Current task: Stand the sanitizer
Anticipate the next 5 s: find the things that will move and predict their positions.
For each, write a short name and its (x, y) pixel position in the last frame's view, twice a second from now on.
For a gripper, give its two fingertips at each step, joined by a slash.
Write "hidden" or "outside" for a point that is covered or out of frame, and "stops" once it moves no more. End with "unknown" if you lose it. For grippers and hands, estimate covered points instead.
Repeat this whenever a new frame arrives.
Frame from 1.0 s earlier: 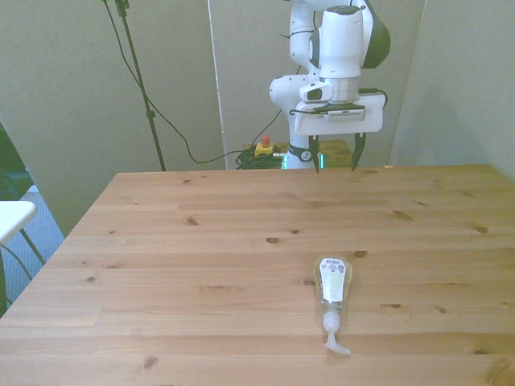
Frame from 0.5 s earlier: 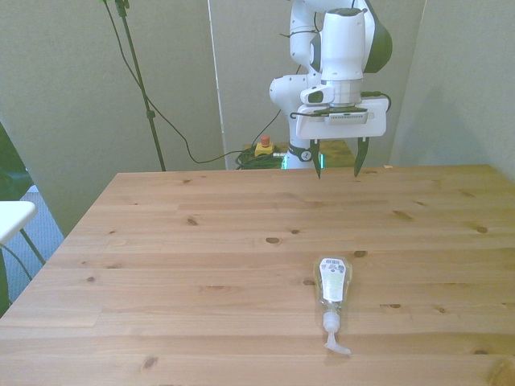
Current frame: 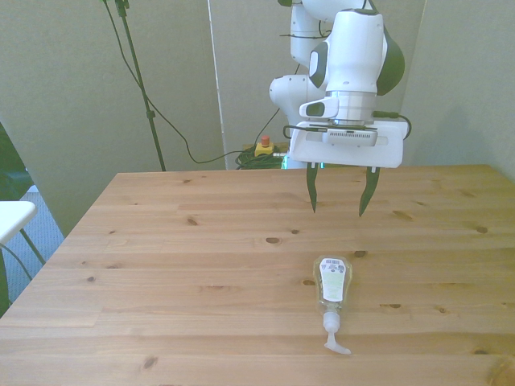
clear sanitizer pump bottle: (332, 296) (332, 296) (332, 296) (332, 296) (332, 296) (332, 296) (333, 296) (335, 298) (347, 291) (360, 270) (360, 245)
robot gripper: (315, 212)/(360, 216) (313, 244)/(364, 249) (322, 296)/(378, 304) (308, 318)/(363, 331) (303, 326)/(356, 340) (302, 331)/(350, 343) (309, 334)/(343, 342) (316, 337)/(340, 344) (330, 315)/(354, 318) (348, 270)/(371, 273) (352, 232)/(372, 238)

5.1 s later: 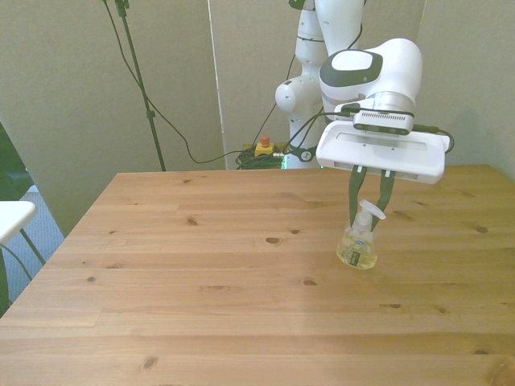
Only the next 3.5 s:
clear sanitizer pump bottle: (359, 240) (348, 245) (344, 254) (338, 265) (337, 268) (333, 271) stops
robot gripper: (352, 227)/(371, 232) (339, 228)/(357, 234) (336, 235)/(356, 241) (328, 248)/(348, 256) (327, 252)/(347, 260) (324, 250)/(354, 262) (319, 251)/(367, 269) (333, 239)/(378, 251)

